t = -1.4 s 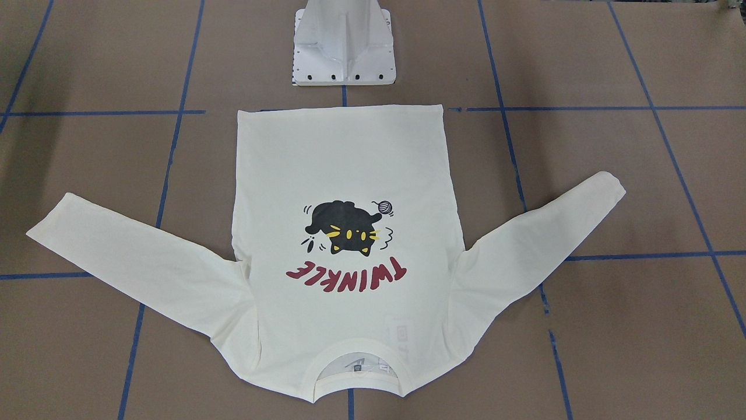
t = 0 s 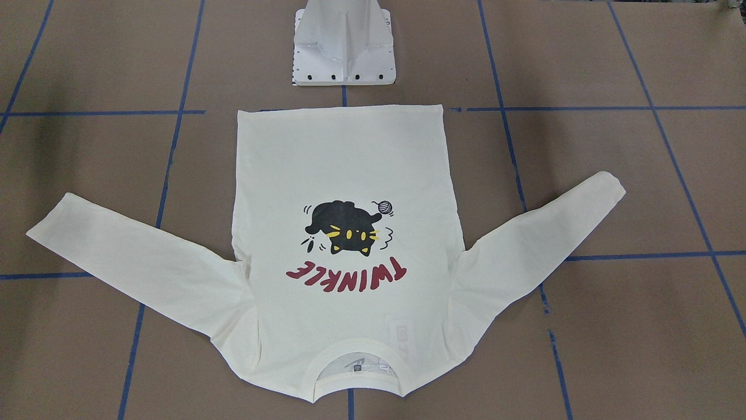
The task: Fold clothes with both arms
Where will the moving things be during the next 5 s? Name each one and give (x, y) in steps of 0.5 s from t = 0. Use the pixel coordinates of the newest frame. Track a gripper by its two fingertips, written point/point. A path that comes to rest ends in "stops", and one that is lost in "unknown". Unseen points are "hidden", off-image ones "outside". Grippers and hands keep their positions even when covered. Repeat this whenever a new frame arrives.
robot's right gripper: outside (43, 193)/outside (63, 209)/(19, 213) (65, 220)/(23, 223) (66, 215)/(24, 218) (68, 212)/(29, 215) (68, 214)/(39, 217) (67, 216)/(52, 217) (66, 216)/(65, 216) (94, 212)/(93, 213) (184, 246)/(183, 246)

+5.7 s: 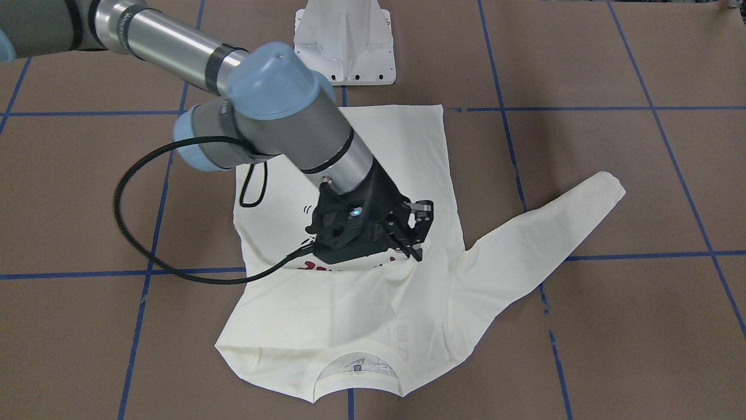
robot's left gripper: outside outside outside outside/(728, 195) (666, 187)/(636, 195) (642, 176)/(618, 189) (626, 175)/(603, 189) (614, 176)/(593, 189) (611, 179)/(596, 189) (594, 177)/(593, 178) (554, 185)/(553, 185)
robot's right gripper: (411, 259)/(410, 259) (448, 249)/(442, 251) (496, 236)/(462, 244) (486, 218)/(434, 225) (371, 212)/(318, 214) (277, 208)/(224, 214) (268, 207)/(215, 213) (267, 206)/(214, 212) (265, 205)/(212, 211) (254, 205)/(202, 211) (171, 201)/(117, 205)

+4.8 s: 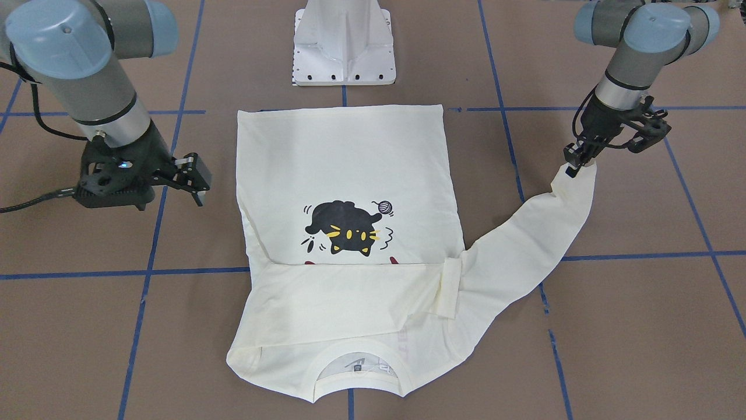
cream long-sleeve shirt with cat print: (367, 252) (360, 253) (353, 253) stops
robot's left gripper: (571, 176)/(570, 176) (493, 199)/(491, 200) (363, 248)/(361, 249) (314, 279)/(313, 280) (276, 284)/(270, 285) (292, 279)/(248, 285) (331, 249)/(287, 252) (420, 179)/(376, 173) (448, 142)/(404, 134) (447, 139)/(403, 130) (446, 135)/(401, 126)
robot's right gripper: (202, 203)/(149, 207) (109, 198)/(53, 202) (66, 195)/(9, 199) (64, 197)/(7, 201) (66, 207)/(10, 211) (74, 207)/(20, 212) (129, 200)/(82, 204) (218, 163)/(178, 162) (262, 130)/(226, 128) (262, 127)/(229, 125) (260, 125)/(231, 123)

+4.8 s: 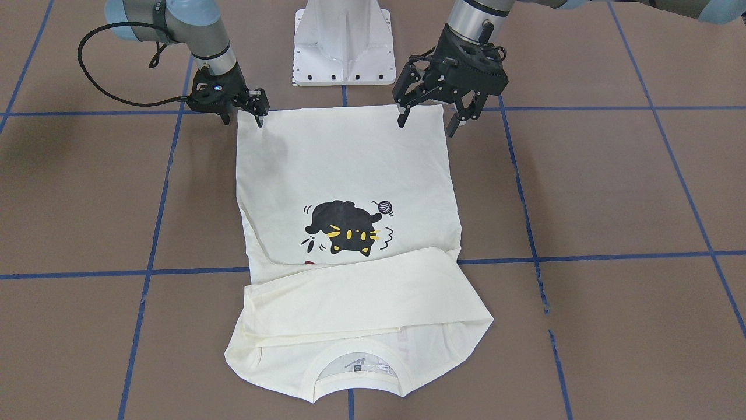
robot's left gripper: (446, 136)/(402, 126) (446, 135)/(401, 125) (445, 134)/(401, 124) (446, 135)/(402, 126) (441, 113)/(404, 113) (443, 99)/(411, 106) (454, 106)/(423, 115) (454, 107)/(426, 116) (447, 111)/(430, 116) (440, 111)/(433, 114) (435, 110)/(435, 110)
robot's right gripper: (261, 126)/(229, 124) (257, 123)/(234, 122) (255, 121)/(238, 120) (249, 118)/(248, 118) (255, 110)/(254, 110) (258, 108)/(257, 108) (258, 111)/(257, 111) stops

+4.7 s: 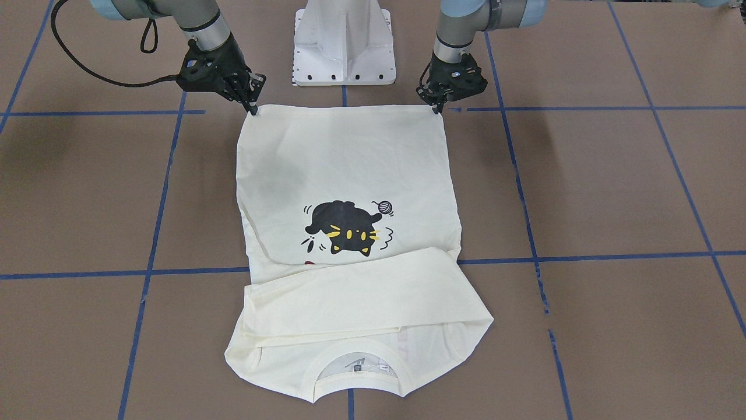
cream long-sleeve shirt with cat print: (350, 253) (348, 229) (347, 204) (344, 179) (340, 154) (343, 180) (346, 205) (345, 215) (343, 218) stops
robot's left gripper: (438, 112)/(434, 113) (435, 104)/(434, 104) (430, 68)/(429, 68) (428, 10)/(427, 10) (428, 19)/(427, 19) (443, 51)/(442, 51) (448, 124)/(447, 124) (471, 181)/(470, 181) (470, 208)/(469, 208) (455, 222)/(454, 222) (458, 228)/(452, 229)
robot's right gripper: (255, 114)/(254, 114) (254, 111)/(253, 111) (239, 79)/(238, 79) (226, 17)/(225, 17) (239, 36)/(238, 36) (229, 79)/(228, 79) (217, 150)/(215, 150) (215, 229)/(214, 230) (210, 264)/(209, 264) (228, 265)/(227, 265) (237, 264)/(228, 265)

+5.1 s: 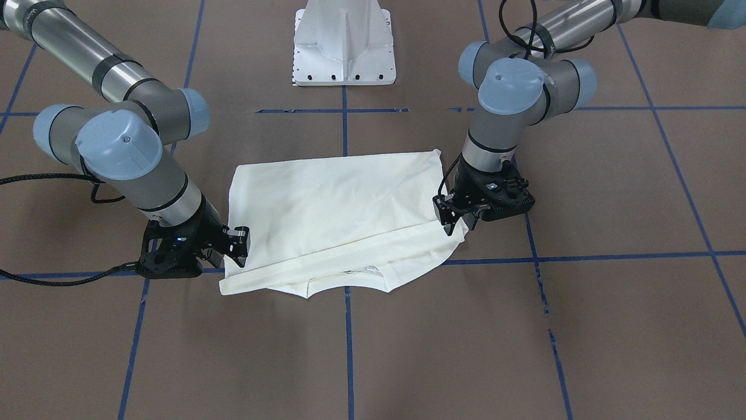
cream long-sleeve shirt with cat print: (340, 219) (340, 219) (340, 219) (340, 219) (340, 219) (337, 215) (317, 186) (296, 157) (288, 145) stops
robot's left gripper: (466, 228)/(448, 232) (483, 217)/(443, 225) (481, 204)/(440, 210) (477, 197)/(435, 203) (476, 196)/(435, 201) (475, 195)/(433, 200) (474, 194)/(432, 198) (471, 192)/(430, 196) (438, 168)/(402, 175) (411, 128)/(382, 136) (404, 115)/(377, 122)
robot's right gripper: (241, 263)/(224, 264) (260, 219)/(218, 223) (261, 174)/(223, 176) (255, 171)/(220, 172) (251, 169)/(238, 169) (246, 163)/(246, 163) (239, 126)/(238, 126) (243, 57)/(242, 57) (261, 52)/(242, 54) (270, 64)/(236, 68) (271, 66)/(237, 71)

